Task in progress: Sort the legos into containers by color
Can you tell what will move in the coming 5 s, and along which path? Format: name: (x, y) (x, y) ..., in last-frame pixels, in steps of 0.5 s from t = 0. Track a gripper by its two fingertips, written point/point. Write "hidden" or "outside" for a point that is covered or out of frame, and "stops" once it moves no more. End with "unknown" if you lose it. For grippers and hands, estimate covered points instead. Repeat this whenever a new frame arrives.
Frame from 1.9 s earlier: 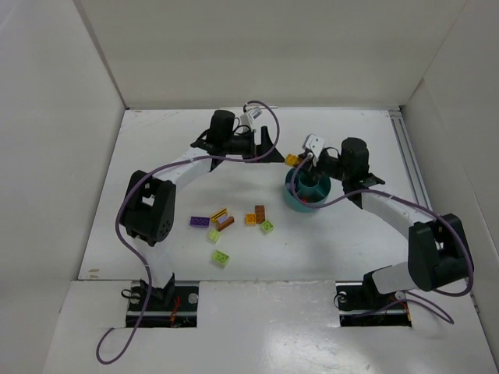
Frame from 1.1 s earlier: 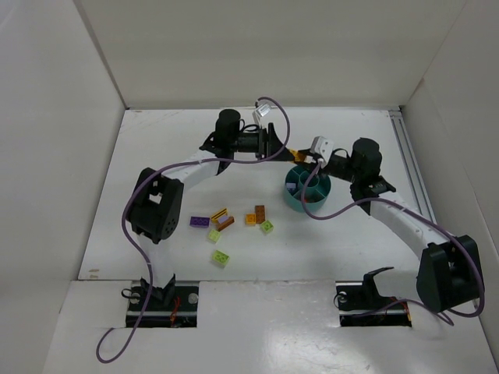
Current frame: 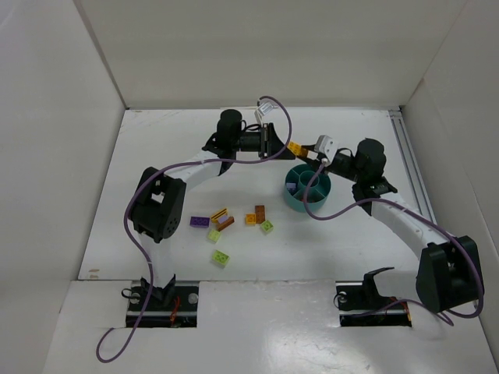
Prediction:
yellow lego brick: (297, 149) (302, 149) (302, 156) (301, 160) (309, 166) (310, 171) hidden hidden (310, 171) stops
robot's left gripper: (295, 157)/(296, 156) (297, 155)/(300, 155) (296, 160)/(299, 161) (295, 166)/(298, 167) (298, 171)/(302, 173) (296, 166)/(307, 172) (248, 160)/(272, 165) (191, 212)/(215, 200) stops
robot's right gripper: (296, 155)/(300, 148) (298, 165)/(307, 147) (333, 153)/(358, 138) (335, 159)/(360, 146) (335, 161)/(360, 147) (334, 161)/(359, 147) (305, 176)/(323, 154) (254, 230)/(267, 208) (241, 248)/(255, 229) (237, 237)/(256, 222) (243, 225)/(251, 219)

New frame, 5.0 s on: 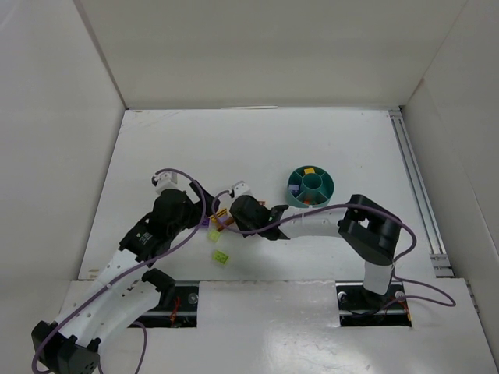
robot's left gripper: (195, 213)/(218, 200) (195, 214)/(218, 201) (195, 214)/(218, 202) (194, 215)/(218, 202) (194, 214)/(218, 202) (198, 211)/(222, 199) (201, 205)/(226, 194) stops
robot's right gripper: (243, 225)/(251, 219) (247, 214)/(250, 211) (241, 225)/(253, 213) (238, 224)/(252, 212) (241, 220)/(250, 212) (280, 169)/(291, 163) (305, 168)/(316, 162) (303, 169)/(315, 163) (305, 159)/(324, 151) (304, 166)/(315, 161) (306, 166)/(312, 163)

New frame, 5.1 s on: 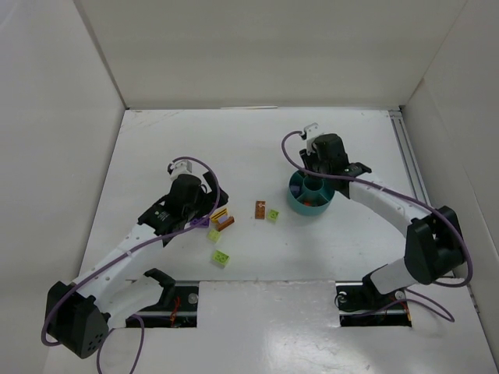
yellow lego with black stripes: (219, 214) (219, 214) (219, 214) (219, 214) (219, 214) (219, 214) (219, 215) (217, 219) (222, 212) (259, 188) (261, 188)
small lavender lego brick: (222, 219) (222, 219) (222, 219) (222, 219) (222, 219) (222, 219) (222, 219) (223, 219) (234, 208) (257, 194) (266, 190)
brown rectangular lego brick: (225, 224) (225, 224) (225, 224) (225, 224) (225, 224) (225, 224) (226, 223) (228, 220) (239, 208) (263, 194) (272, 189)
robot's left gripper: (202, 207)/(227, 195) (203, 207)/(227, 195) (203, 207)/(227, 196) (203, 208)/(227, 197) (203, 211)/(228, 201) (207, 209)/(232, 205) (213, 211)/(229, 209) (217, 211)/(223, 210) (225, 196)/(230, 195) (249, 183)/(254, 182) (253, 181)/(258, 179)
robot's right gripper: (308, 168)/(314, 165) (305, 171)/(311, 167) (305, 171)/(316, 165) (305, 166)/(320, 157) (308, 179)/(331, 163) (311, 187)/(332, 171) (311, 190)/(332, 174) (314, 187)/(335, 171) (295, 199)/(311, 179) (262, 203)/(275, 185) (260, 192)/(265, 186)

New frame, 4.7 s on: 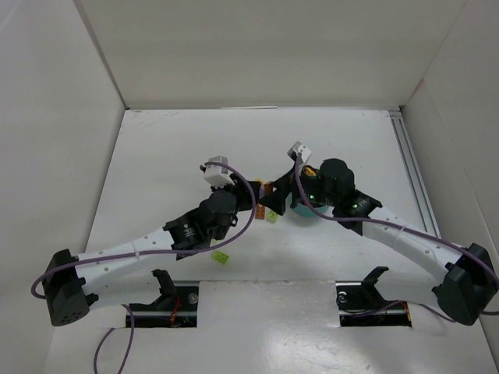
yellow lego with black stripes: (259, 188) (262, 189) (255, 189) (247, 190) (254, 194) (259, 196) (272, 215) (276, 224) (278, 230) (278, 227) (276, 214)
small lavender lego brick: (263, 190) (269, 191) (279, 195) hidden hidden (276, 236) stops
brown rectangular lego brick: (268, 189) (275, 189) (285, 193) hidden hidden (277, 231) stops
robot's left gripper: (252, 183)/(257, 181) (253, 180)/(259, 179) (244, 185)/(249, 183) (234, 185)/(239, 183) (249, 191)/(255, 192) (251, 190)/(256, 191) (268, 206)/(271, 212) (276, 224)/(278, 231) (276, 224)/(277, 231) (277, 223)/(278, 230) (271, 202)/(282, 233)
robot's right gripper: (259, 200)/(270, 185) (260, 191)/(265, 185) (281, 196)/(286, 189) (277, 222)/(282, 215) (275, 236)/(280, 230) (275, 233)/(286, 219) (278, 226)/(283, 203) (278, 232)/(278, 211) (278, 237)/(277, 219) (275, 234)/(274, 226) (273, 223)/(273, 215)

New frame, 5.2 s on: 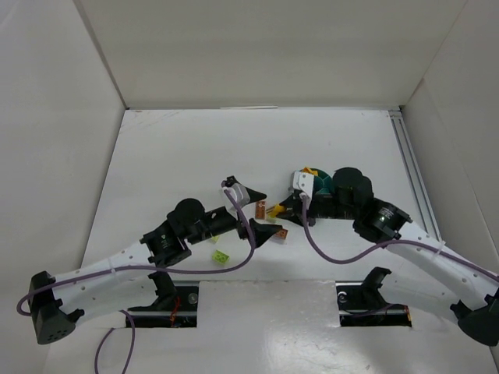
yellow lego with black stripes: (275, 210) (313, 172) (326, 162) (321, 164) (319, 167) hidden hidden hidden hidden hidden hidden
robot's left gripper: (267, 195)/(282, 225) (241, 170)/(268, 180) (240, 167)/(265, 172) (236, 168)/(261, 172) (235, 170)/(260, 174) (235, 170)/(260, 174) (236, 171)/(261, 175) (236, 176)/(261, 179) (230, 179)/(255, 182) (228, 181)/(254, 184) (226, 182)/(252, 185)
robot's right gripper: (276, 214)/(277, 206) (311, 174)/(315, 169) (325, 164)/(330, 160) (321, 167)/(325, 164) (318, 172)/(322, 168) (317, 177)/(325, 170) (320, 173)/(330, 165) (302, 164)/(313, 153) (291, 168)/(300, 161) (298, 168)/(307, 162) (299, 167)/(309, 159)

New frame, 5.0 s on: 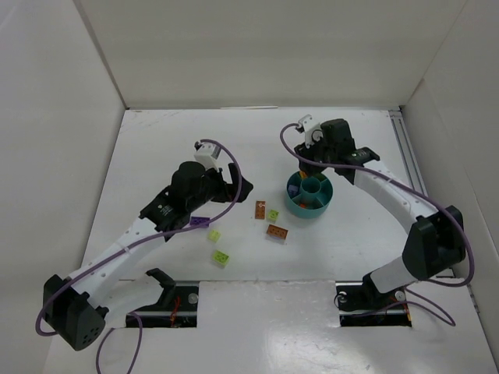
small lavender lego brick: (276, 236) (276, 236) hidden hidden (265, 232) (263, 236) (259, 234) (256, 231) (255, 230) (255, 228) (249, 222)
brown rectangular lego brick: (277, 231) (277, 231) (277, 231) hidden (267, 227) (264, 229) (261, 226) (258, 224) (257, 223) (257, 221) (288, 197)
robot's left gripper: (226, 183)/(252, 185) (218, 196)/(243, 194) (212, 218)/(235, 212) (214, 218)/(236, 213) (229, 220)/(248, 222) (249, 220)/(256, 236) (253, 222)/(257, 238) (255, 222)/(258, 233) (256, 225)/(258, 232) (256, 226)/(257, 232) (248, 221)/(251, 226)
robot's right gripper: (299, 167)/(309, 159) (276, 205)/(283, 188) (273, 243)/(278, 227) (276, 236)/(279, 229) (268, 235)/(271, 226) (265, 237)/(264, 228) (262, 235)/(260, 226) (258, 233)/(256, 223) (256, 232)/(255, 223) (257, 233)/(256, 223) (283, 212)/(284, 202)

